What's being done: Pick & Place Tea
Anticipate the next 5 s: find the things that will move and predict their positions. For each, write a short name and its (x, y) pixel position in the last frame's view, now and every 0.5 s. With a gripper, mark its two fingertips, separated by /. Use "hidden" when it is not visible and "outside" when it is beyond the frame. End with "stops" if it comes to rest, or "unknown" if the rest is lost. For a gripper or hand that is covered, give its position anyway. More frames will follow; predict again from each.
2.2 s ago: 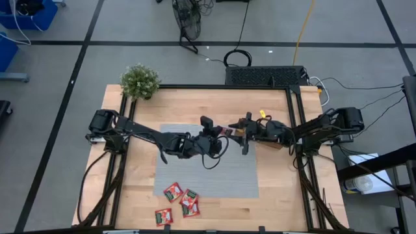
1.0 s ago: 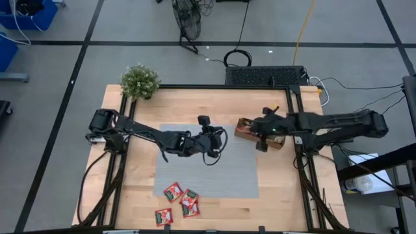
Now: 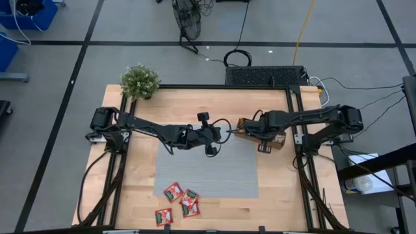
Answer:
robot's left gripper: (221, 127)/(221, 128) (220, 127)/(221, 129) (220, 128)/(220, 128) (220, 127)/(221, 129) (216, 129)/(216, 131) (179, 158)/(180, 161) (171, 205)/(175, 214) (172, 222)/(175, 228) (165, 232)/outside (148, 219)/(148, 220) (160, 216)/(160, 216)
robot's right gripper: (265, 135)/(265, 135) (261, 134)/(261, 134) (259, 131)/(259, 130) (258, 130)/(260, 124) (260, 124)/(262, 118) (252, 114)/(255, 108) (235, 130)/(235, 123) (234, 133)/(235, 126) stops

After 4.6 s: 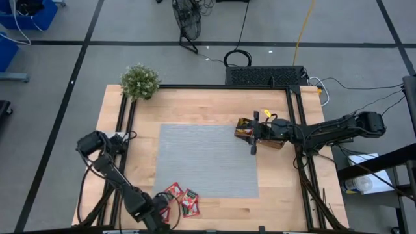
red tea bag: (162, 215) hidden hidden hidden hidden hidden hidden hidden (207, 122) (213, 123) (219, 123)
robot's left gripper: (152, 219)/(152, 219) (157, 214)/(157, 215) (138, 183)/(139, 183) (145, 188)/(150, 193) (141, 189)/(149, 196) (147, 195)/(149, 196) (152, 169)/(152, 170) (195, 129)/(195, 129) (204, 124)/(204, 124) (205, 125)/(205, 125) (209, 129)/(209, 130)
robot's right gripper: (235, 134)/(235, 128) (235, 134)/(235, 128) (235, 134)/(235, 128) (235, 134)/(235, 128) (235, 134)/(235, 128) (235, 134)/(235, 128) (234, 134)/(235, 128) (224, 129)/(225, 124) (216, 123)/(216, 118) (211, 125)/(211, 121) (212, 121)/(212, 121)

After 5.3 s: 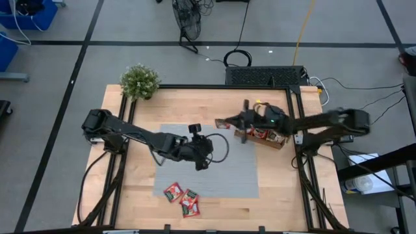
red tea bag: (222, 124) (244, 127) (262, 129) (262, 130) (262, 131) (262, 131) (262, 131) (262, 131) hidden hidden hidden
robot's right gripper: (224, 118)/(224, 118) (253, 129)/(253, 129) (259, 130)/(259, 130) (261, 131)/(261, 131) (260, 131)/(260, 131) (260, 133)/(262, 130) (254, 132)/(256, 126) (252, 142)/(252, 142) (255, 136)/(255, 136) (256, 137)/(256, 137) (257, 130)/(257, 130)

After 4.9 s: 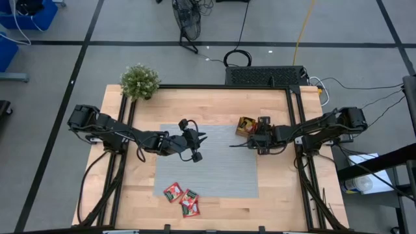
robot's left gripper: (207, 134)/(208, 137) (207, 134)/(208, 137) (207, 134)/(208, 137) (199, 143)/(201, 149) (173, 175)/(177, 184) (179, 198)/(182, 204) (165, 204)/(168, 208) (163, 194)/(163, 195) (206, 208)/(205, 212) (226, 193)/(224, 200) (178, 179)/(183, 190)

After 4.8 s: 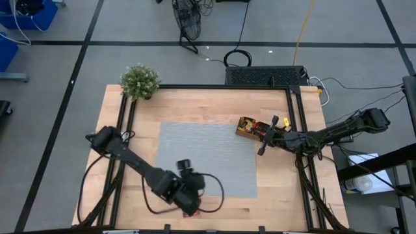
red tea bag: hidden (181, 190) (183, 190) (183, 190) hidden (200, 157) (205, 151) (211, 145) (217, 138) (225, 141) (233, 143)
robot's left gripper: (199, 176)/(201, 186) (171, 184)/(178, 194) (175, 186)/(181, 196) (177, 190)/(178, 192) (177, 182)/(177, 182) (194, 163)/(194, 163) (218, 139)/(218, 139) (221, 138)/(221, 138) (222, 140)/(222, 140) (222, 142)/(222, 143) (236, 147)/(235, 150)
robot's right gripper: (250, 127)/(250, 127) (250, 127)/(250, 127) (250, 127)/(250, 127) (250, 127)/(250, 127) (250, 127)/(250, 127) (245, 140)/(245, 140) (234, 142)/(234, 136) (225, 141)/(223, 135) (223, 140)/(222, 136) (226, 137)/(226, 137) (246, 140)/(246, 140)

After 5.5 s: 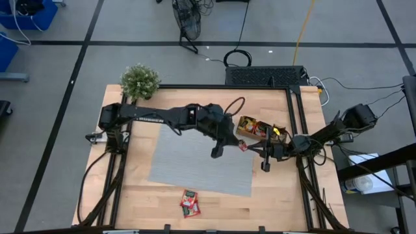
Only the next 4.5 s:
red tea bag: (241, 145) (241, 145) (241, 145) (240, 145) hidden hidden hidden hidden hidden (263, 128)
robot's left gripper: (240, 143)/(239, 145) (238, 141)/(237, 150) (237, 131)/(236, 141) (240, 138)/(239, 147) (233, 136)/(233, 137) (219, 134)/(219, 135) (218, 138)/(218, 138) (219, 138)/(219, 138) (225, 145)/(224, 148) (226, 143)/(226, 144)
robot's right gripper: (248, 146)/(248, 146) (248, 146)/(248, 146) (248, 147)/(248, 147) (248, 147)/(248, 147) (248, 145)/(248, 145) (232, 138)/(233, 131) (220, 142)/(220, 136) (220, 136)/(220, 136) (241, 127)/(241, 127) (257, 129)/(257, 129)

